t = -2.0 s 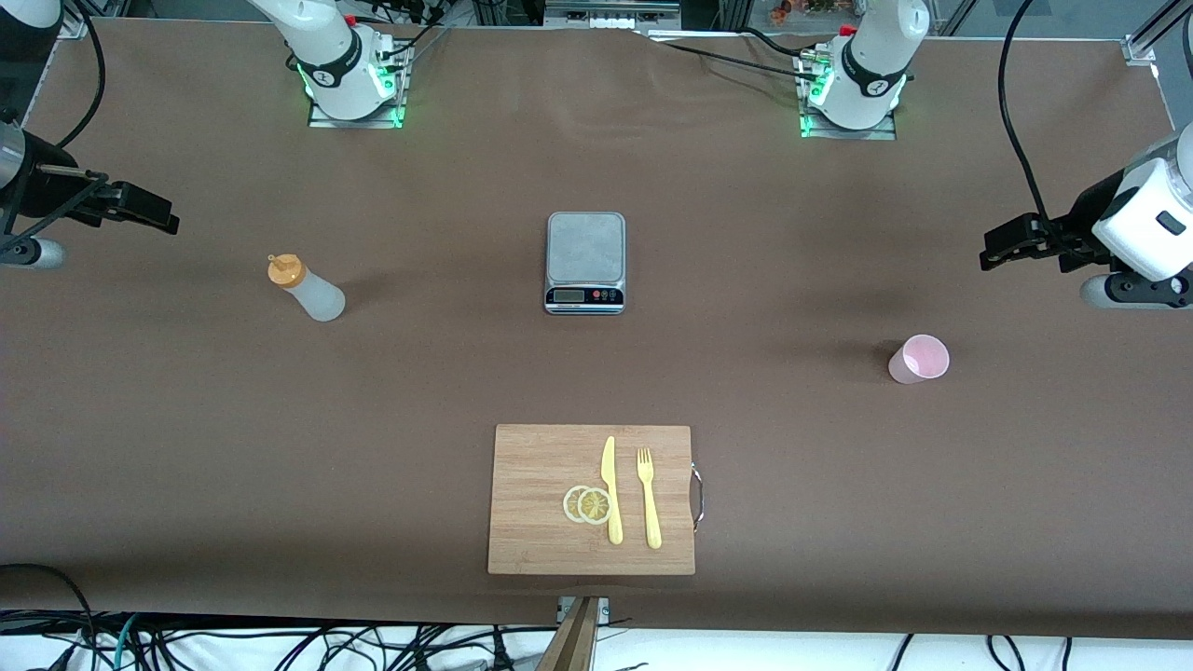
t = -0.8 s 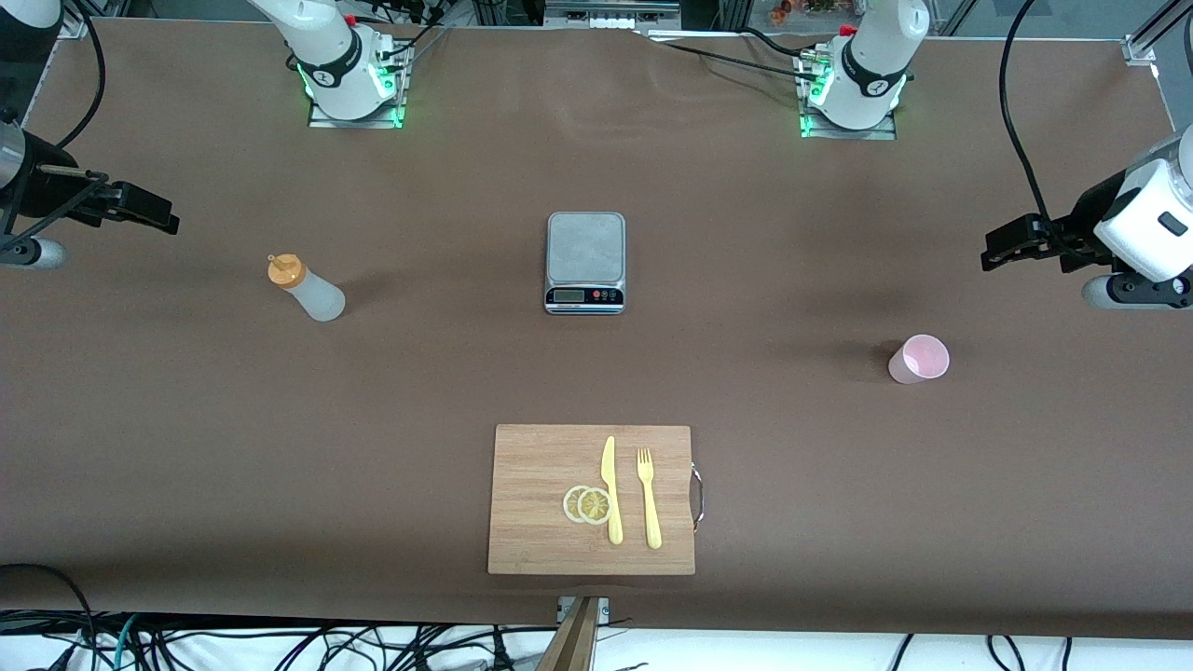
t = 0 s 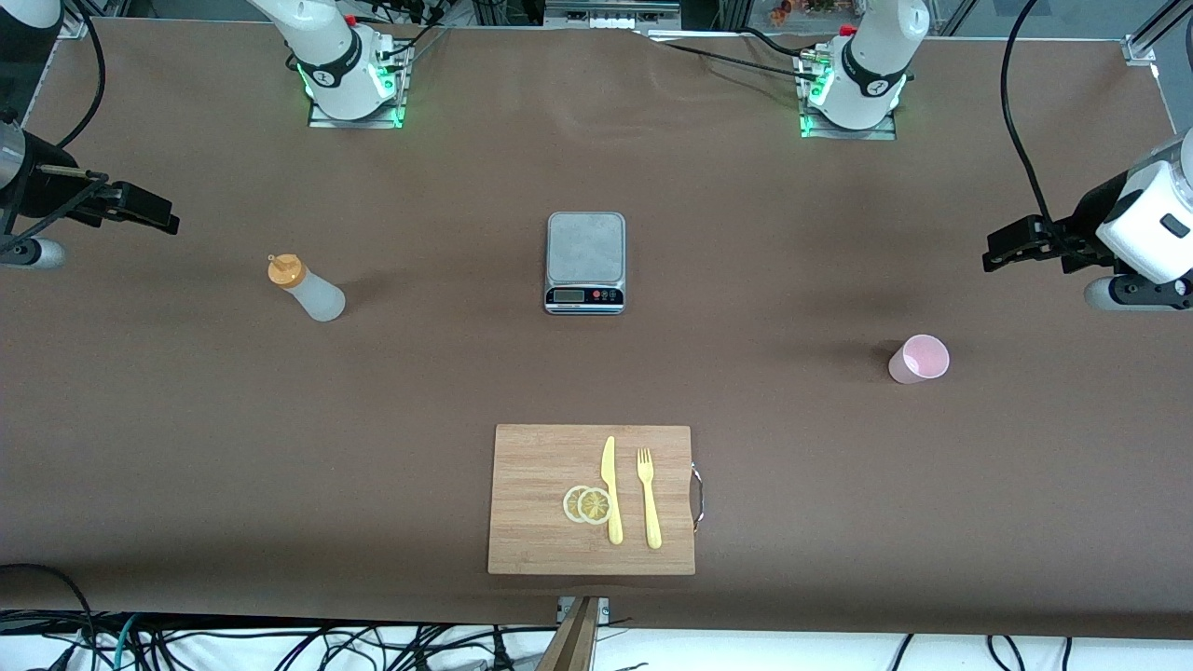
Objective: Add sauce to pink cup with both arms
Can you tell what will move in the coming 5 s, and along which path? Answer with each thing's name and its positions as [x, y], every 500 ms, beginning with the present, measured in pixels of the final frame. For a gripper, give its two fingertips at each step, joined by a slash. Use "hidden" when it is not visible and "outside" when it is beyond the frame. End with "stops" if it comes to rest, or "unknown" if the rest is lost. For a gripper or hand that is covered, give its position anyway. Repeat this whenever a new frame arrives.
pink cup: [919, 360] [919, 360] [919, 360] [919, 360] [919, 360] [919, 360] [909, 360] [855, 359] [802, 358] [712, 319] [634, 273]
robot's left gripper: [988, 264]/[1060, 264] [992, 275]/[1062, 274] [980, 323]/[1041, 323] [957, 359]/[1011, 362] [933, 366]/[983, 371] [930, 361]/[972, 366] [938, 361]/[951, 363] [929, 369]/[930, 369] [832, 363]/[834, 363] [698, 304]/[700, 304] [621, 246]/[623, 246]

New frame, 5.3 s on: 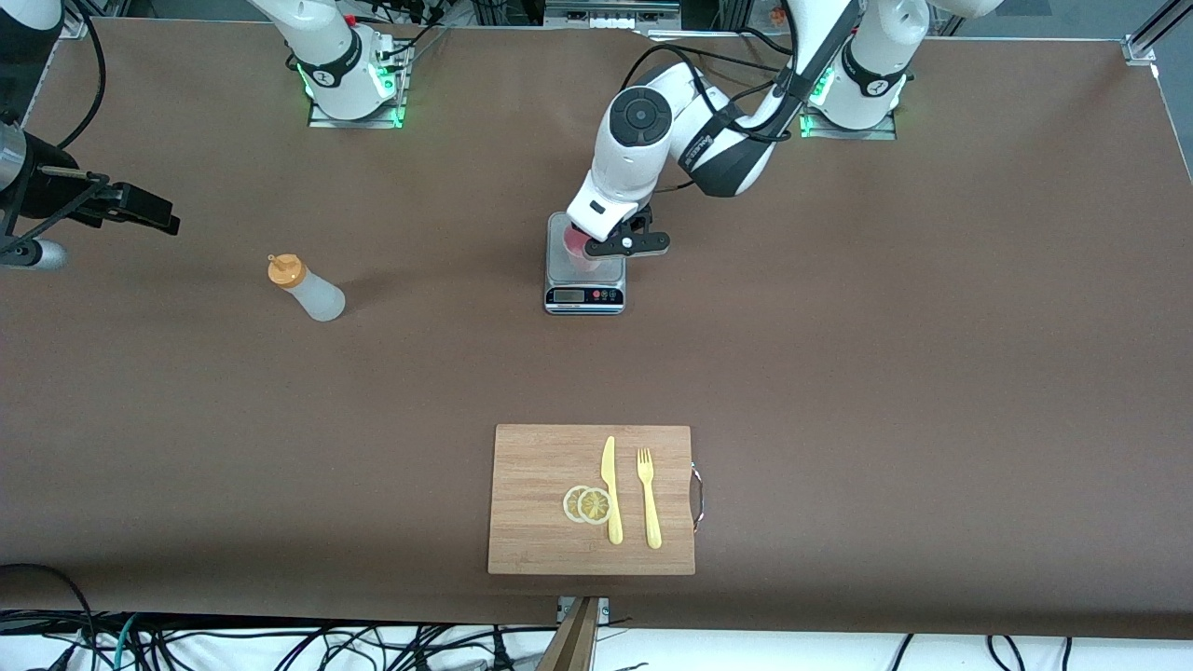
robot's left gripper: [603, 236]/[605, 236] [602, 237]/[604, 237] [600, 240]/[610, 239] [585, 242]/[630, 238] [647, 263]/[707, 255] [805, 295]/[870, 290] [962, 281]/[1029, 276] [1002, 272]/[1070, 273] [995, 274]/[1062, 276] stops
robot's right gripper: [102, 220]/[173, 228] [102, 220]/[173, 228] [102, 220]/[173, 228] [102, 220]/[173, 228] [103, 221]/[173, 228] [114, 223]/[183, 229] [132, 238]/[199, 239] [112, 252]/[173, 228] [107, 284]/[140, 239] [173, 305]/[186, 255] [223, 321]/[223, 269]

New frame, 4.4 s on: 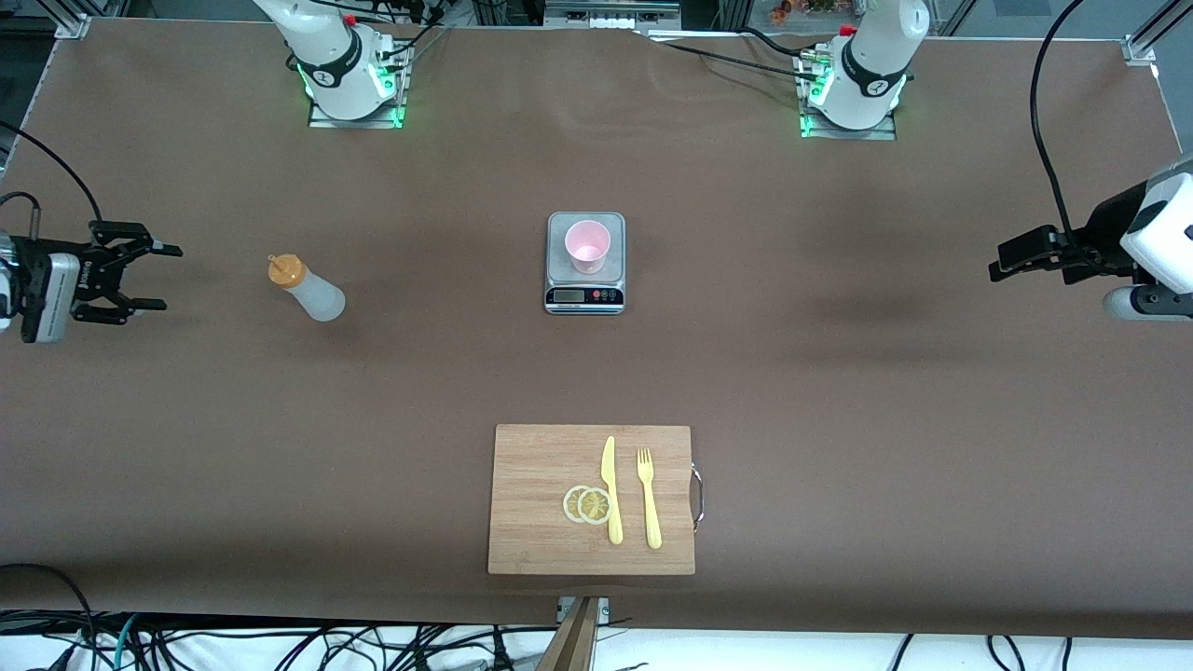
sauce bottle with orange cap: [309, 289] [309, 289] [309, 289] [310, 289] [311, 292] [314, 294] [321, 296] [334, 298] [384, 293] [437, 277] [480, 253]
robot's right gripper: [166, 303]/[181, 254] [218, 320]/[220, 268] [254, 320]/[250, 270] [287, 316]/[279, 269] [312, 312]/[302, 267] [322, 302]/[316, 276] [320, 304]/[313, 282] [345, 306]/[339, 283] [397, 304]/[393, 281] [438, 288]/[438, 268] [487, 263]/[489, 243]

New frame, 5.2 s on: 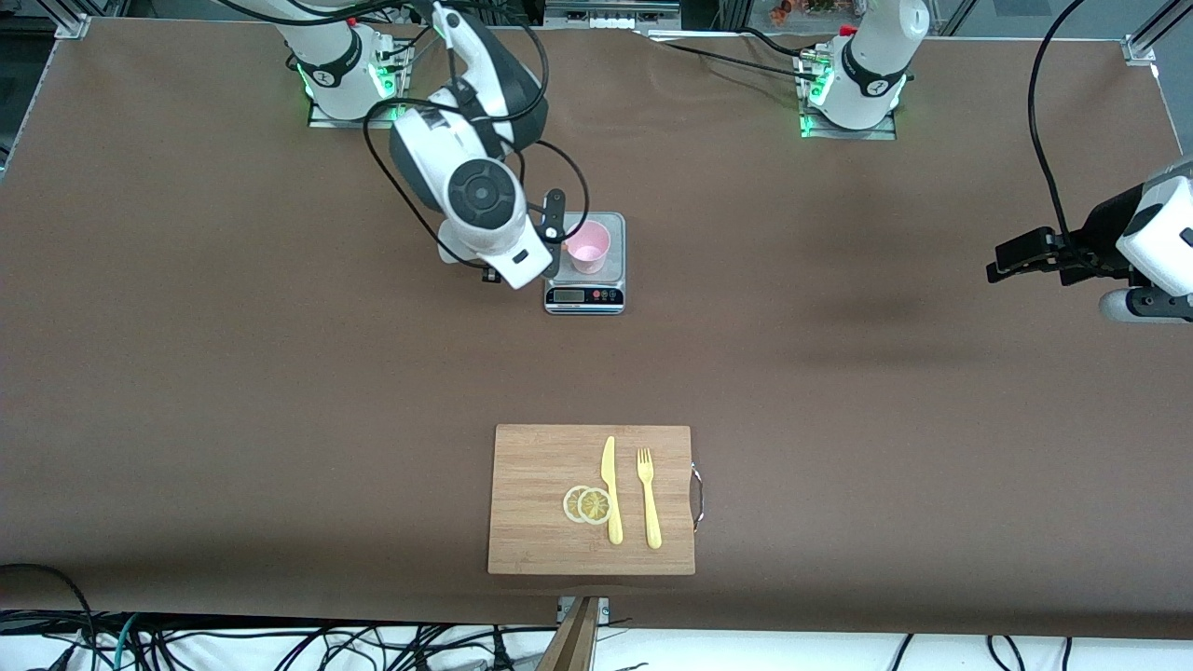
sauce bottle with orange cap: [490, 246] [507, 235] [512, 229] stops
robot's right gripper: [496, 257]/[498, 237] [506, 249]/[509, 230] [512, 245]/[515, 228] [513, 239]/[515, 223] [508, 234]/[510, 217] [507, 233]/[509, 217] [507, 233]/[509, 217] [504, 235]/[507, 218] [508, 235]/[510, 219] [511, 238]/[516, 221] [513, 238]/[520, 221]

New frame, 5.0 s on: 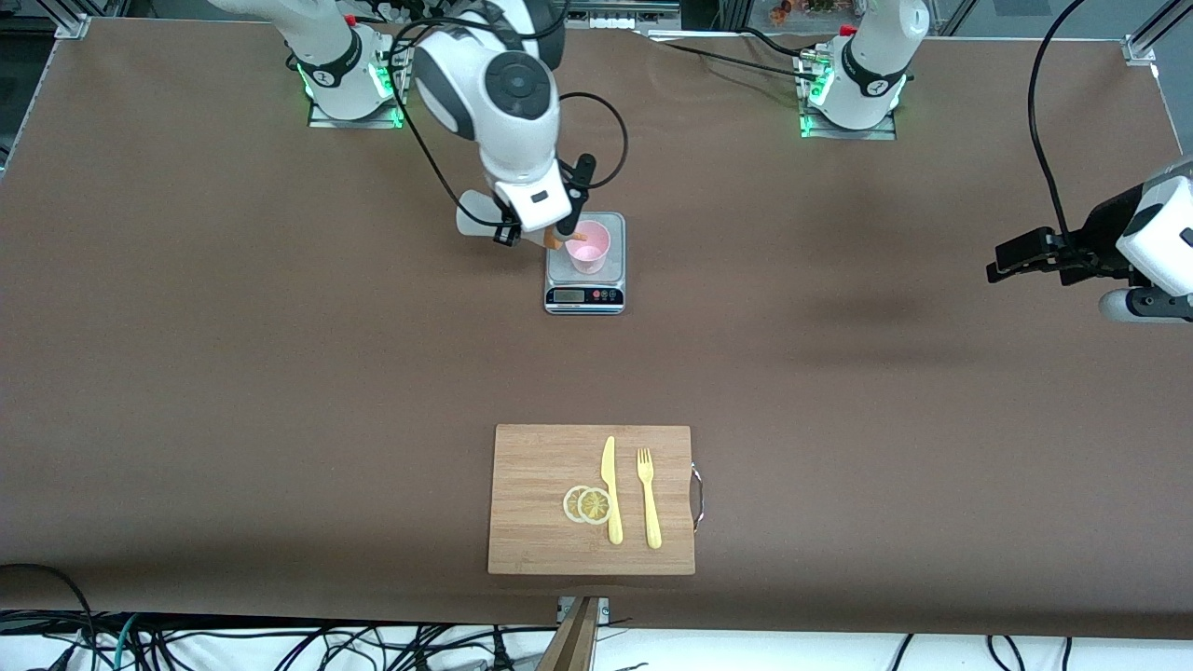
sauce bottle with orange cap: [509, 224] [480, 255] [431, 288] [379, 305] [342, 319] [319, 325] [317, 320] stops
robot's right gripper: [513, 238]/[519, 221] [483, 267]/[489, 248] [436, 301]/[441, 280] [390, 316]/[391, 295] [351, 326]/[349, 306] [326, 327]/[324, 308] [324, 315]/[321, 298] [296, 335]/[289, 289] [219, 347]/[215, 293] [181, 333]/[184, 275] [145, 309]/[176, 256]

